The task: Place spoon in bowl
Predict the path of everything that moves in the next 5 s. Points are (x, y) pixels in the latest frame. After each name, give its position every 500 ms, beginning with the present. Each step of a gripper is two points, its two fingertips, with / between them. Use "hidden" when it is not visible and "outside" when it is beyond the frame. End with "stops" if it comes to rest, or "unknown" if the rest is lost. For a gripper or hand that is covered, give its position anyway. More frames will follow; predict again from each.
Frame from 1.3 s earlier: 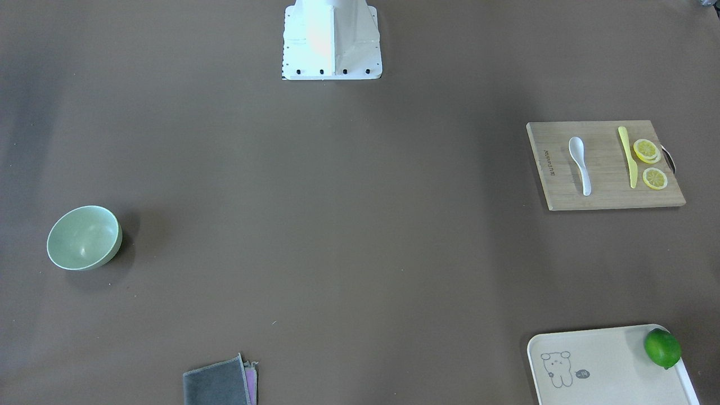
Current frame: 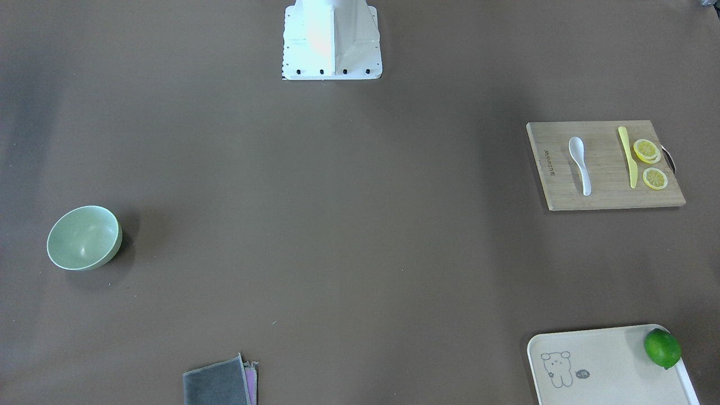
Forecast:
light green bowl: (84, 237) (84, 237) (84, 237) (84, 237) (84, 237) (84, 237) (84, 237) (84, 237) (84, 237) (138, 212) (199, 183)
robot's left gripper: outside outside outside outside outside outside/(702, 154) (696, 166)/(658, 161) (667, 167)/(631, 161) (641, 168)/(605, 162) (616, 173)/(583, 167) (603, 178)/(575, 174)
robot's right gripper: outside outside outside outside outside (16, 198)/outside (55, 225)/(12, 228) (74, 244)/(36, 247) (75, 244)/(47, 246) (92, 235)/(90, 235) (169, 189)/(167, 189)

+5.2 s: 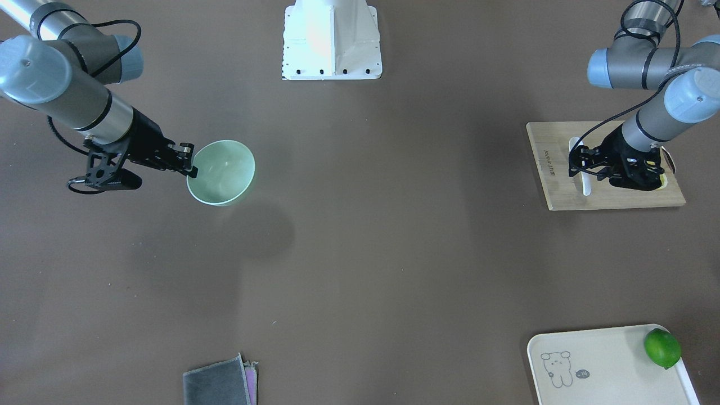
light green bowl: (221, 172) (268, 153) (316, 134) (332, 127) (339, 125) (342, 132) stops
white spoon: (581, 163) (581, 164) (581, 164) (527, 167) (457, 170) (393, 157) (366, 151) (357, 148) (348, 145) stops
robot's left gripper: (597, 179)/(570, 175) (592, 180)/(571, 177) (585, 180)/(577, 179) (563, 184)/(556, 183) (460, 187)/(453, 186) (392, 175)/(385, 174) (358, 157)/(350, 157) (367, 157)/(344, 154) (467, 166)/(426, 158) (605, 177)/(561, 164) (711, 175)/(666, 159)
robot's right gripper: (195, 174)/(193, 174) (259, 149)/(258, 149) (296, 132)/(295, 132) (312, 126)/(310, 126) (314, 126)/(312, 126) (320, 128)/(293, 130) (277, 140)/(241, 140) (221, 154)/(184, 155) (155, 167)/(115, 170) (63, 173)/(18, 179) outside

